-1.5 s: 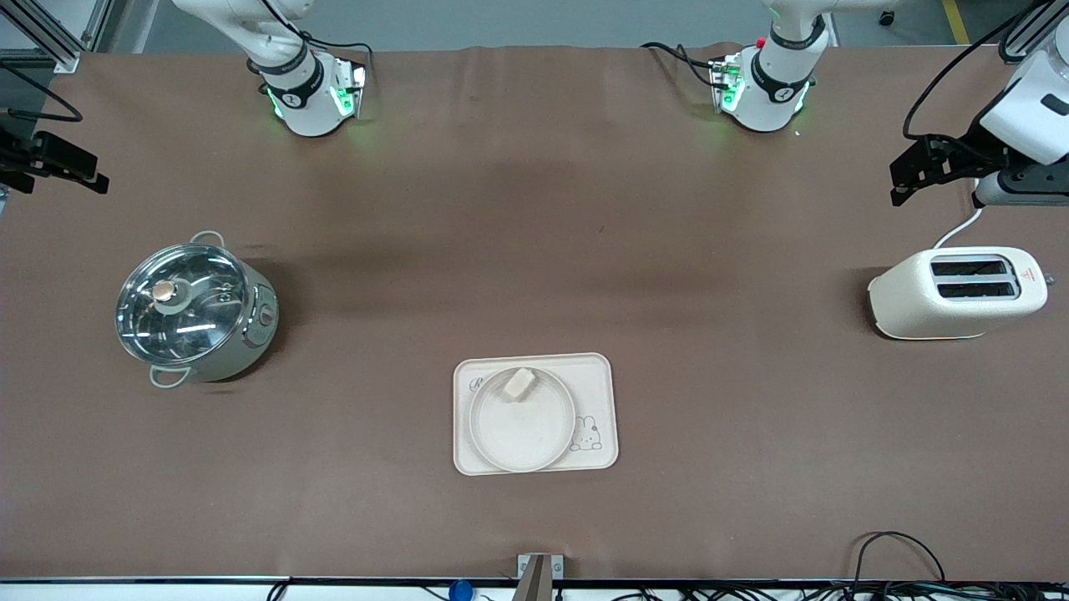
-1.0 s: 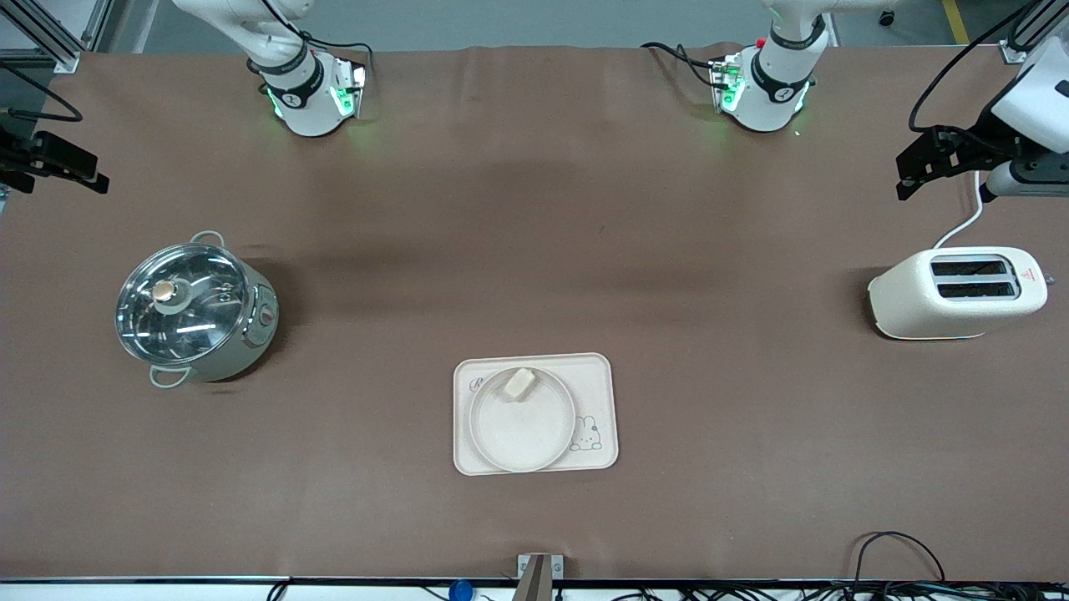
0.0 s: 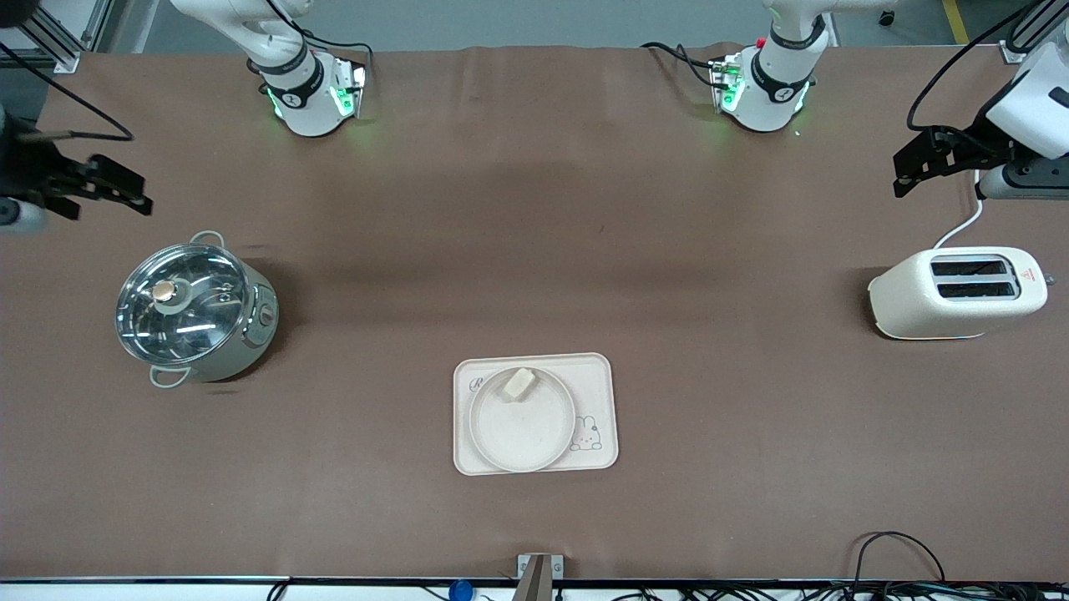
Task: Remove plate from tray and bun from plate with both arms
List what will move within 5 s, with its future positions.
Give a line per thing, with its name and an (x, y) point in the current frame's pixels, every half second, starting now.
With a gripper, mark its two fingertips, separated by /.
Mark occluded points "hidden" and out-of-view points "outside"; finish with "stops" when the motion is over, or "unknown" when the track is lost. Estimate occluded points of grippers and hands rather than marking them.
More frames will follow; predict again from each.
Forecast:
round cream plate: (521, 419) (521, 419) (521, 419) (521, 419) (521, 419) (521, 419) (521, 419) (523, 421) (528, 403) (532, 347) (530, 292)
small white bun: (519, 384) (519, 384) (519, 384) (519, 384) (519, 384) (519, 384) (519, 384) (527, 400) (543, 411) (547, 363) (545, 309)
robot's left gripper: (899, 192)/(974, 194) (895, 197)/(969, 199) (892, 202)/(965, 205) (891, 204)/(964, 207) (888, 208)/(959, 211) (886, 210)/(958, 213) (886, 211)/(957, 213) (885, 211)/(956, 214) (881, 215)/(951, 217) (877, 214)/(948, 217) (839, 224)/(906, 224)
robot's right gripper: (78, 212)/(145, 208) (185, 272)/(238, 265) (312, 340)/(358, 340) (401, 375)/(444, 382) (434, 405)/(473, 414) (456, 414)/(485, 420) (459, 417)/(483, 421) (470, 418)/(478, 419) (483, 414)/(485, 414) (485, 356)/(486, 356) (482, 295)/(483, 295)

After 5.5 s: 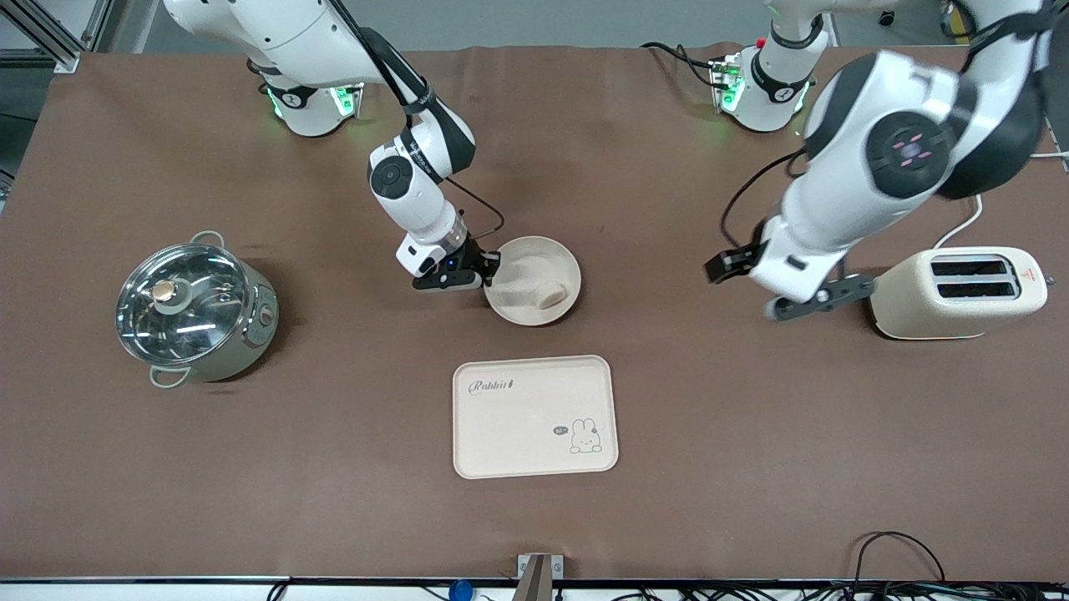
small white bun: (550, 296) (550, 296) hidden hidden hidden hidden hidden hidden hidden (738, 389) (738, 389)
robot's left gripper: (714, 278)/(769, 262) (610, 301)/(652, 274) (555, 311)/(588, 280) (536, 312)/(564, 283) (532, 303)/(552, 283) (537, 301)/(544, 294) (615, 354)/(623, 344) (732, 394)/(741, 383) (727, 396)/(747, 370) (730, 405)/(763, 372) (792, 360)/(850, 338)
robot's right gripper: (483, 283)/(489, 282) (457, 293)/(492, 291) (342, 308)/(386, 309) (201, 272)/(254, 270) (74, 198)/(139, 201) (41, 147)/(114, 152) (46, 154)/(118, 157) (48, 151)/(120, 154) (45, 151)/(116, 155) (25, 163)/(98, 168) (24, 163)/(97, 169)

